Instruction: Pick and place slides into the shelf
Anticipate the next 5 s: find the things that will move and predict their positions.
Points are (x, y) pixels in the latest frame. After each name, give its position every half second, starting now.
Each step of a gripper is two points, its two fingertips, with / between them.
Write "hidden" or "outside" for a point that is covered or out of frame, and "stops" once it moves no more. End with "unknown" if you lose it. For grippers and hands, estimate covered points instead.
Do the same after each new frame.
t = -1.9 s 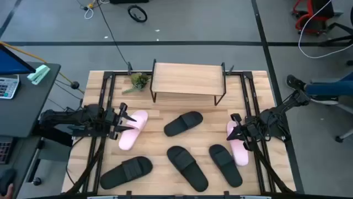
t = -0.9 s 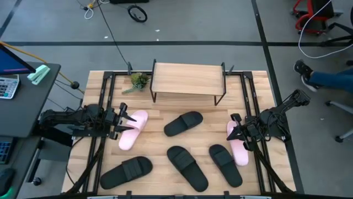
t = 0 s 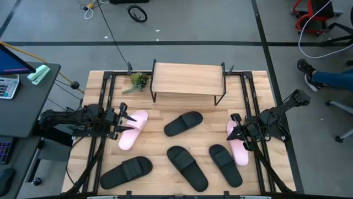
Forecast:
pink slide: (133, 130) (133, 130) (133, 130) (133, 130) (133, 130) (133, 130) (134, 128) (136, 122) (136, 119) stops
robot's left gripper: (136, 122)/(134, 129) (133, 119)/(131, 126) (131, 117)/(129, 125) (134, 102)/(134, 110) (140, 119)/(138, 125) (140, 125)/(138, 131) (140, 122)/(138, 127) (140, 116)/(139, 118) (139, 113)/(139, 114) (139, 109)/(138, 115) (139, 107)/(139, 111)

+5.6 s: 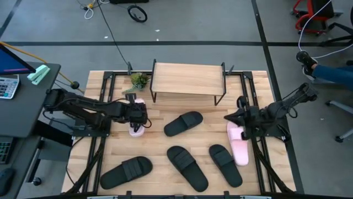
pink slide: (137, 117) (147, 101) (160, 84) (163, 74) (163, 74) (162, 74) (162, 76) stops
robot's left gripper: (140, 106)/(140, 106) (150, 88)/(150, 88) (165, 72)/(165, 73) (165, 63)/(165, 63) (163, 61)/(163, 64) (163, 60)/(164, 65) (162, 61)/(162, 69) (168, 86)/(167, 93) (156, 105)/(158, 114) stops
robot's right gripper: (223, 119)/(223, 118) (201, 124)/(201, 124) (195, 124)/(195, 123) (196, 125)/(196, 124) (196, 124)/(196, 124) (196, 124)/(196, 124) (196, 124)/(196, 124) (195, 124)/(195, 123) (192, 133)/(192, 132) (202, 137)/(202, 136) (219, 141)/(220, 137)

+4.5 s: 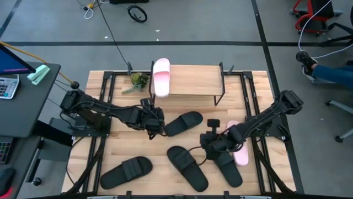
pink slide: (238, 143) (238, 143) (238, 143) (238, 141) (234, 146) (206, 132) (195, 106) (183, 81) (179, 77) stops
robot's left gripper: (156, 109)/(157, 116) (155, 107)/(157, 113) (154, 109)/(156, 114) (154, 109)/(156, 114) (152, 109)/(154, 112) (135, 93)/(136, 96) (122, 83)/(124, 85) stops
robot's right gripper: (202, 137)/(202, 136) (219, 141)/(220, 137) (232, 140)/(233, 135) (234, 135)/(236, 130) (231, 136)/(232, 136) (205, 121)/(205, 121) (188, 74)/(188, 74) (184, 70)/(184, 70) (179, 69)/(180, 69) (176, 70)/(180, 67) (178, 74)/(182, 71)

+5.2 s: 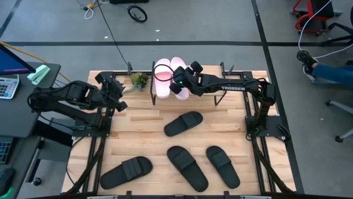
robot's left gripper: (123, 84)/(125, 86) (124, 84)/(125, 86) (124, 84)/(125, 86) (124, 84)/(125, 86) (124, 84)/(125, 86) (124, 84)/(125, 86) (124, 84)/(125, 86) (124, 84)/(125, 86) (126, 89)/(127, 91) (132, 102)/(133, 104) (144, 115)/(144, 117)
robot's right gripper: (179, 73)/(183, 69) (182, 70)/(183, 70) (186, 69)/(186, 69) (187, 67)/(187, 66) (186, 66)/(186, 66) (186, 67)/(186, 67) (182, 68)/(185, 66) (179, 75)/(182, 72) (177, 92)/(180, 89) (181, 128)/(183, 124) (186, 115)/(189, 111)

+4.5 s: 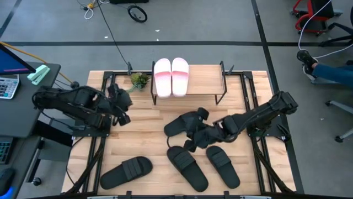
small black slide: (184, 124) (184, 124) (184, 124) (184, 124) (184, 124) (184, 124) (185, 122) (190, 116) (195, 109) (201, 80) (201, 70)
robot's left gripper: (132, 102)/(133, 104) (144, 115)/(144, 117) (156, 123)/(156, 124) (174, 121)/(171, 124) (185, 121)/(182, 125) (186, 120)/(183, 123) (190, 117)/(189, 119) (187, 120)/(187, 120) (192, 107)/(192, 108) (201, 71)/(201, 71) (200, 61)/(200, 61)
robot's right gripper: (181, 128)/(183, 124) (186, 115)/(189, 111) (187, 122)/(190, 118) (189, 126)/(191, 122) (189, 126)/(192, 122) (189, 126)/(192, 122) (190, 125)/(192, 122) (196, 115)/(199, 112) (218, 124)/(220, 120) (225, 119)/(227, 115) (224, 114)/(226, 111)

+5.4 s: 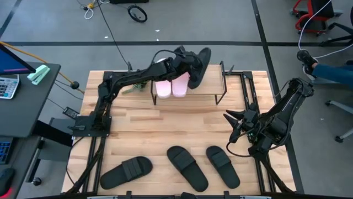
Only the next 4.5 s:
small black slide: (199, 68) (197, 73) (196, 72) (196, 75) stops
robot's left gripper: (196, 61)/(196, 61) (194, 64)/(194, 65) (191, 65)/(191, 65) (193, 66)/(194, 68) (192, 66)/(195, 71) (193, 75)/(195, 81) (169, 92)/(169, 98) (166, 98)/(166, 103) (176, 112)/(175, 116) (165, 103)/(164, 108)
robot's right gripper: (224, 114)/(226, 111) (223, 114)/(226, 111) (223, 114)/(226, 111) (223, 114)/(225, 111) (223, 114)/(225, 111) (221, 119)/(223, 115) (207, 166)/(208, 162) (200, 164)/(201, 160) (190, 156)/(191, 151) (197, 155)/(198, 150)

